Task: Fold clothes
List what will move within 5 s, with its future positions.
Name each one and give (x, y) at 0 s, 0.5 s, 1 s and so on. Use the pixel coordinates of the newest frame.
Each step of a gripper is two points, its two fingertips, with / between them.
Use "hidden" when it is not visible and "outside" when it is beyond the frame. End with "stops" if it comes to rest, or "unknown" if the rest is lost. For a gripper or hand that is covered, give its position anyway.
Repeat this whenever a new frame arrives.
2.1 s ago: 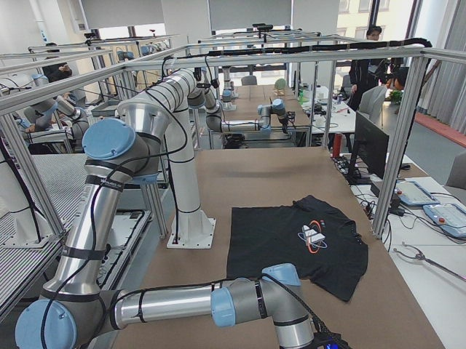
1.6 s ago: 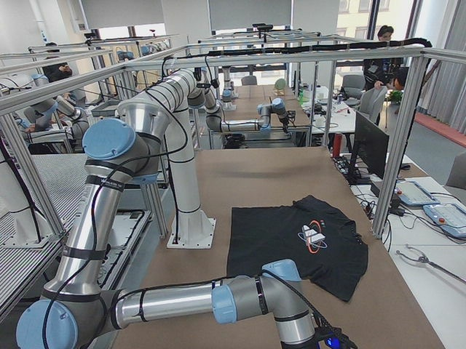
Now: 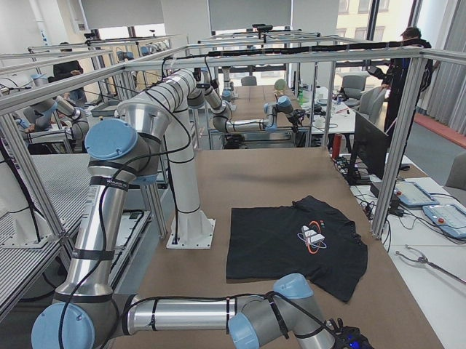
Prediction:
left gripper: (294, 132)/(297, 132) (303, 153)/(305, 153) (311, 174)/(314, 174) (316, 189)/(318, 188) (313, 192)/(316, 191) (311, 195)/(314, 195) (313, 195)/(315, 194) (322, 188)/(324, 187) (324, 194)/(326, 193) (323, 202)/(326, 201) (324, 207)/(327, 206)

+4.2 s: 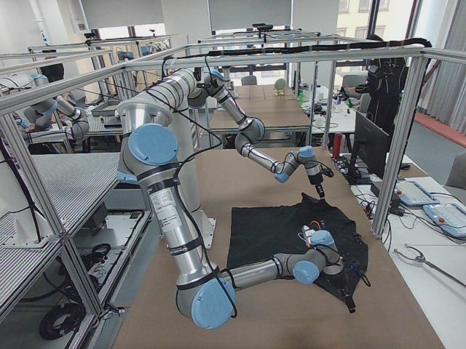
left gripper: (323, 199)/(325, 198) (324, 204)/(326, 203) (325, 208)/(327, 207) (326, 213)/(328, 212) (326, 213)/(328, 212) (326, 213)/(328, 212) (325, 214)/(328, 213) (325, 214)/(328, 213) (325, 210)/(328, 209) (325, 205)/(328, 205) (325, 205)/(328, 204)
right gripper: (351, 313)/(355, 312) (350, 314)/(355, 312) (350, 314)/(354, 313) (350, 315)/(354, 313) (347, 311)/(352, 310) (345, 308)/(350, 306) (344, 302)/(348, 301) (343, 295)/(346, 294) (341, 267)/(344, 266) (339, 240)/(342, 238) (331, 239)/(334, 237)

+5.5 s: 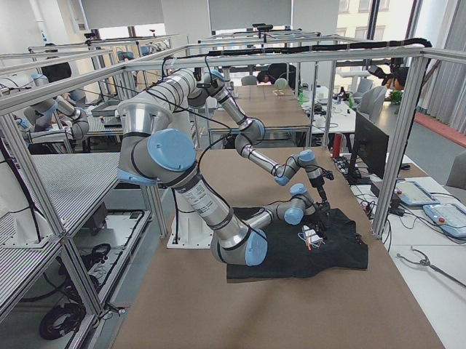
left gripper: (325, 204)/(328, 204) (318, 203)/(321, 202) (297, 203)/(300, 202) (273, 204)/(276, 203) (254, 205)/(257, 204) (235, 206)/(238, 205) stops
right gripper: (323, 240)/(326, 238) (315, 248)/(319, 246) (296, 253)/(299, 252) (272, 260)/(276, 258) (252, 267)/(256, 265) (232, 274)/(235, 273) (232, 274)/(235, 273) (232, 274)/(235, 273) (230, 276)/(234, 275) (228, 281)/(231, 279) (226, 281)/(228, 280)

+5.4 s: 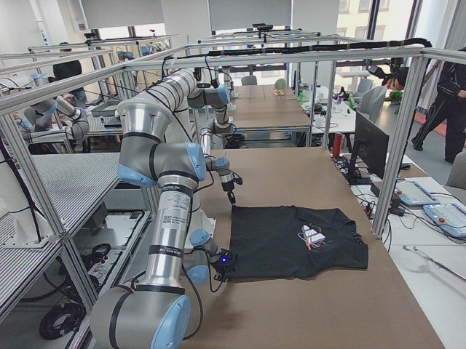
black printed t-shirt: (294, 241) (296, 240) (297, 238) (292, 237) (278, 238) (263, 238) (260, 239) (267, 241) (272, 242) (276, 241) (279, 241)
left gripper: (234, 206)/(236, 206) (238, 199)/(241, 199) (243, 192)/(245, 192) (243, 187)/(246, 187) (236, 182)/(238, 182) (229, 177)/(231, 177) (236, 175)/(238, 175) (257, 175)/(259, 175) (275, 179)/(277, 179) (290, 185)/(292, 185) (301, 191)/(303, 191)
right gripper: (224, 281)/(226, 281) (230, 270)/(232, 269) (236, 259)/(238, 258) (236, 250)/(238, 249) (226, 246)/(228, 245) (216, 242)/(218, 241) (222, 247)/(224, 247) (243, 262)/(246, 261) (262, 270)/(264, 269) (277, 273)/(280, 273) (290, 277)/(293, 276)

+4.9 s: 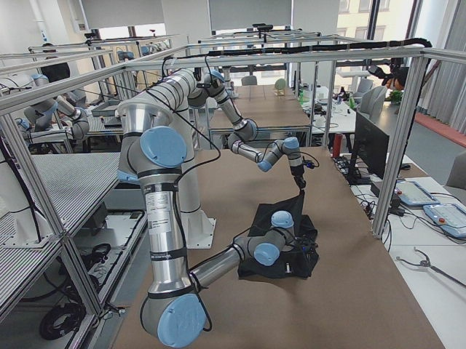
black printed t-shirt: (279, 241) (279, 242) (279, 244) (279, 244) (279, 244) (279, 244) (279, 244) (280, 244) (288, 244) (296, 243) (304, 242)
left gripper: (301, 190)/(304, 190) (299, 192)/(301, 192) (296, 194)/(299, 194) (286, 198)/(289, 197) (272, 202)/(275, 202) (261, 206)/(264, 206) (261, 205)/(264, 205) (263, 204)/(265, 204) (283, 206)/(286, 205) (304, 207)/(306, 206) (324, 208)/(327, 207)

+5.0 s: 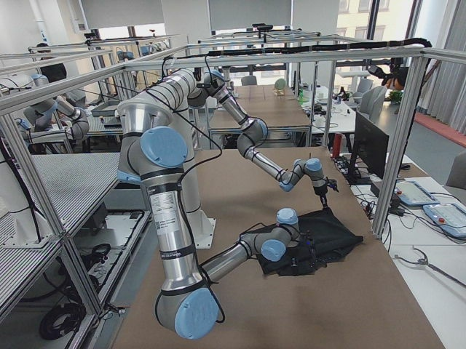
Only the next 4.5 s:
left gripper: (325, 208)/(327, 207) (331, 208)/(333, 207) (335, 206)/(337, 205) (334, 201)/(337, 200) (333, 198)/(336, 198) (331, 200)/(334, 199) (329, 202)/(332, 201) stops
right gripper: (296, 275)/(299, 274) (295, 275)/(299, 275) (294, 277)/(298, 276) (291, 281)/(295, 280) (287, 281)/(291, 280) (281, 277)/(284, 277) (275, 273)/(278, 273) (270, 270)/(273, 270) (265, 267)/(268, 266) (261, 265)/(264, 264)

